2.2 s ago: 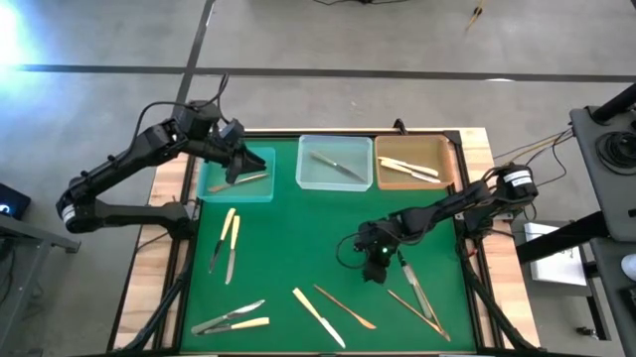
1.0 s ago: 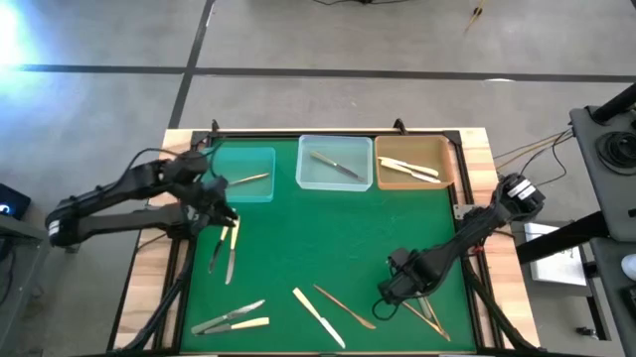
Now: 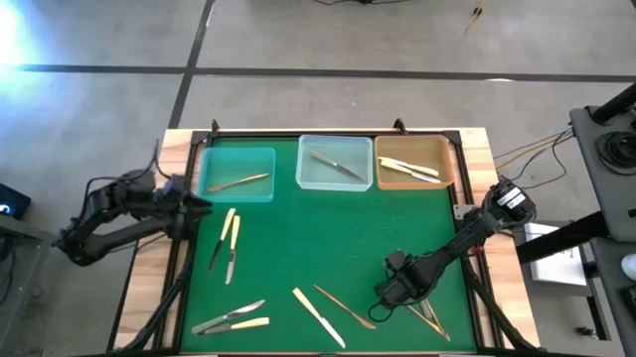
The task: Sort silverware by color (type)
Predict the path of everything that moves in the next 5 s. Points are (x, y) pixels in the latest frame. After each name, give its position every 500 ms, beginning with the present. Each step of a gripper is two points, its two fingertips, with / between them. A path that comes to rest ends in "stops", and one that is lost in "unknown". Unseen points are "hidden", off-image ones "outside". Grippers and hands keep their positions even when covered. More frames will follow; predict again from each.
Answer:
slim wooden knife: (418, 314) (418, 314) (418, 314) (418, 314) (418, 314) (418, 314) (418, 316) (417, 319) (417, 324) (415, 333) (410, 347)
robot's left gripper: (212, 205)/(213, 210) (230, 190)/(232, 192) (248, 178)/(248, 181) stops
robot's right gripper: (401, 286)/(401, 285) (399, 282)/(400, 281) (399, 281)/(399, 280) (385, 269)/(385, 268) (397, 281)/(398, 281) (401, 289)/(416, 287) (408, 297)/(422, 295) (410, 308)/(425, 307) (414, 319)/(429, 318) (413, 317)/(427, 317) (411, 326)/(412, 326)

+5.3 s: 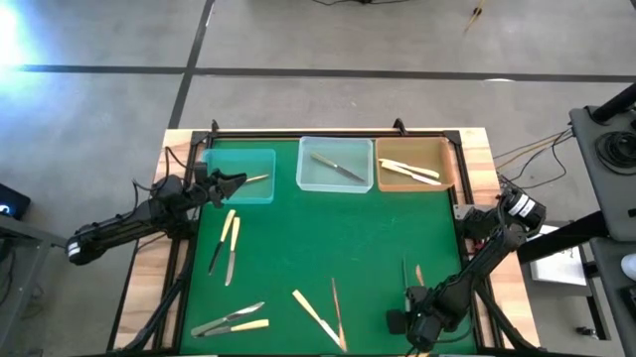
green-handled table knife: (407, 294) (402, 288) (395, 268) (391, 253) (389, 250) (389, 250) (391, 249) (383, 250) (377, 251) stops
robot's right gripper: (409, 324)/(410, 324) (405, 316)/(406, 316) (401, 291)/(402, 291) (388, 256)/(388, 256) (383, 242)/(383, 242) (391, 263)/(398, 262) (390, 274)/(402, 272) (392, 273)/(398, 272) (385, 275)/(386, 275) (384, 267)/(384, 267) (387, 270)/(387, 270)

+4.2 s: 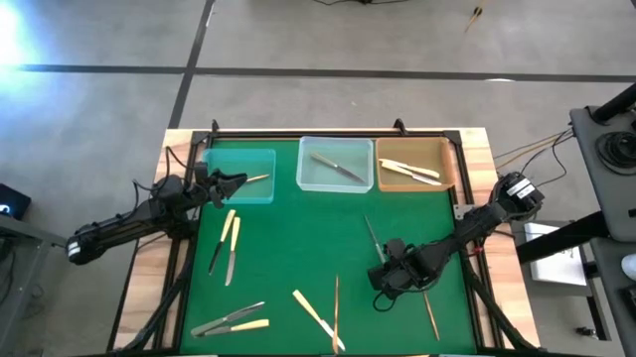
green-handled table knife: (380, 250) (378, 249) (378, 248) (377, 248) (375, 249) (372, 252) (367, 253) (361, 240) (353, 200) (342, 176) (339, 174)
robot's right gripper: (387, 270)/(387, 270) (385, 266)/(385, 266) (387, 274)/(391, 272) (382, 271)/(395, 266) (381, 274)/(392, 269) (382, 280)/(383, 280) (382, 273)/(382, 273) (377, 265)/(377, 265) (370, 212)/(370, 212) (358, 188)/(359, 187) (351, 177)/(353, 176)

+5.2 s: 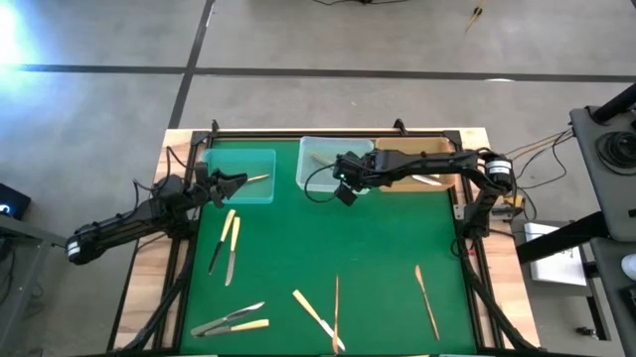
slim wooden knife: (427, 302) (427, 302) (427, 302) (427, 302) (427, 302) (426, 302) (423, 291) (428, 275) (422, 253) (388, 221) (363, 199)
robot's right gripper: (353, 177)/(356, 175) (375, 214)/(389, 208) (405, 270)/(421, 264) (417, 312)/(434, 309) (419, 321)/(435, 317) (428, 319)/(431, 318) (428, 306)/(428, 306) (437, 284)/(438, 284) (430, 266)/(431, 266) (393, 232)/(394, 232) (362, 211)/(363, 211)

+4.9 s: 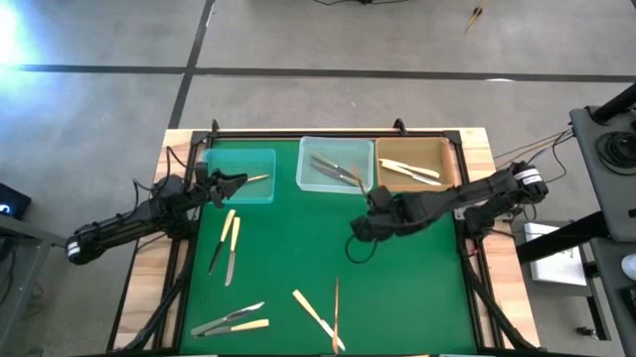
slim wooden knife: (366, 198) (350, 199) (340, 195) (331, 190) (327, 185) (299, 190) (291, 184) (292, 184) (292, 184) (283, 177) (271, 169)
robot's left gripper: (247, 176)/(248, 178) (247, 176)/(248, 178) (247, 176)/(248, 178) (247, 176)/(248, 178) (247, 174)/(247, 177) (241, 173)/(238, 176) (264, 175)/(261, 177) (288, 192)/(281, 198) (292, 186)/(287, 192) (307, 192)/(303, 196) (302, 192)/(302, 192)
robot's right gripper: (370, 213)/(371, 212) (355, 212)/(356, 211) (348, 197)/(348, 197) (335, 197)/(336, 197) (331, 196)/(331, 196) (302, 203)/(302, 202) (294, 199)/(294, 198) stops

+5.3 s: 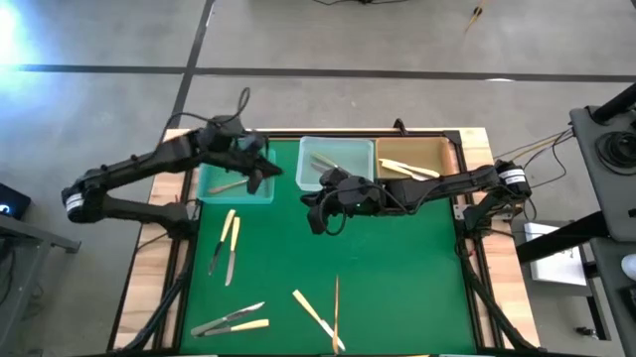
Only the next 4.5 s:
slim wooden knife: (264, 165) (238, 174) stops
robot's left gripper: (280, 171)/(280, 171) (241, 162)/(241, 163) (257, 183)/(257, 186) (261, 215)/(262, 219) (279, 241)/(280, 246) (278, 260)/(279, 265) (269, 274)/(270, 280) (263, 278)/(263, 285) stops
robot's right gripper: (301, 199)/(301, 198) (330, 209)/(330, 208) (349, 240)/(350, 240) (358, 274)/(359, 273) (380, 318)/(380, 317) (348, 310)/(348, 309) (334, 307)/(334, 307) (336, 300)/(336, 300) (314, 314)/(315, 314) (324, 305)/(324, 304)

